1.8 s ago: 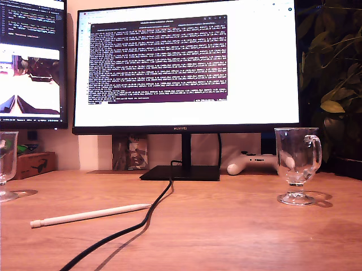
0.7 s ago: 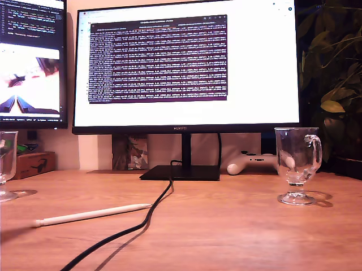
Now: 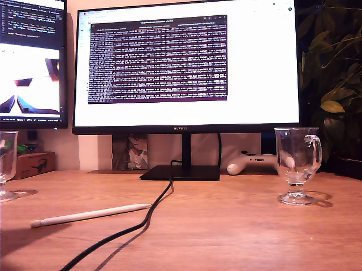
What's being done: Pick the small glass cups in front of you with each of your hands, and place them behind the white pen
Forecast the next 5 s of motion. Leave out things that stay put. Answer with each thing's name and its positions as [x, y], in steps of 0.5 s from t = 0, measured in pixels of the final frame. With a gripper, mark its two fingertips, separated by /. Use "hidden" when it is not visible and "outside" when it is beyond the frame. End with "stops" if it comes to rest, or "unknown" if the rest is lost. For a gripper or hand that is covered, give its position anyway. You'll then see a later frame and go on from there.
clear glass cup with handle: [298, 164] [298, 164] [298, 164] [298, 164] [298, 164] [298, 164] [293, 162] [288, 160] [285, 159] stops
right gripper: outside outside [317, 82]/[341, 85] [301, 130]/[332, 132] [305, 146]/[325, 145] [307, 148]/[317, 145] [303, 147]/[311, 144] [298, 145]/[306, 142] [295, 144]/[303, 141] stops

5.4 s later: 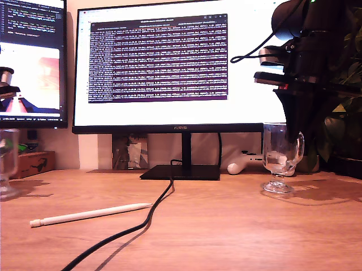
clear glass cup with handle: [282, 156] [267, 153] [253, 149] [239, 146] [199, 142] [160, 138] [136, 145] [124, 150] [125, 154] [126, 158] [125, 161]
clear glass cup with handle: [3, 163] [10, 159] [17, 155] [23, 151] [34, 135] [45, 118] [46, 118] stops
left gripper: outside outside outside [11, 131]/[2, 130] [20, 115]/[12, 113] [30, 98]/[22, 96] [31, 98]/[23, 95] stops
right gripper: [291, 143]/[299, 140] [278, 135]/[285, 132] [266, 127]/[272, 125] [253, 119]/[258, 117] [213, 118]/[222, 116] [174, 116]/[186, 115] [149, 126]/[158, 124] [134, 134]/[145, 130] [134, 137]/[146, 135] [135, 141]/[147, 139] [134, 146]/[145, 144]

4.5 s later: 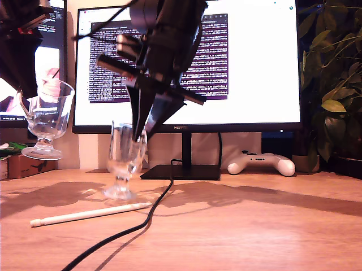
clear glass cup with handle: [126, 158] [125, 161] [124, 164] stops
clear glass cup with handle: [48, 117] [48, 117] [48, 117] [48, 117] [48, 117] [50, 117] [54, 110] [58, 100] [59, 107] [63, 136] [60, 150]
left gripper: [33, 97]/[24, 95] [33, 97]/[24, 95] [33, 97]/[24, 95] [33, 97]/[24, 95] [33, 97]/[25, 95] [34, 97]/[26, 94] [38, 90]/[31, 87] [40, 81]/[36, 78] [40, 91]/[36, 88] [44, 122]/[39, 118] [41, 135]/[37, 131]
right gripper: [135, 141]/[147, 139] [134, 146]/[145, 144] [127, 148]/[141, 148] [118, 147]/[137, 150] [113, 135]/[142, 143] [132, 89]/[151, 98] [169, 76]/[179, 81] [203, 75]/[207, 76] stops

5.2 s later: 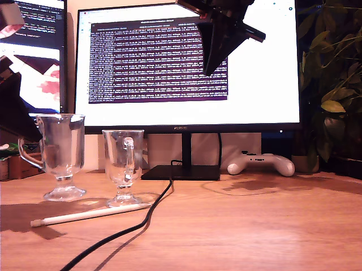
clear glass cup with handle: [59, 155] [58, 160] [63, 166] [67, 170] stops
left gripper: [39, 141]/[35, 137] [38, 147]/[34, 142] [44, 154]/[40, 149] [48, 159]/[43, 152] [50, 160]/[44, 150] outside outside outside outside outside outside
right gripper: [205, 75]/[209, 76] [205, 75]/[209, 76] [204, 75]/[209, 76] [203, 74]/[207, 75] [208, 74]/[213, 75] [228, 76]/[233, 77] [249, 79]/[253, 80] [270, 75]/[274, 76] [292, 62]/[296, 63] outside outside

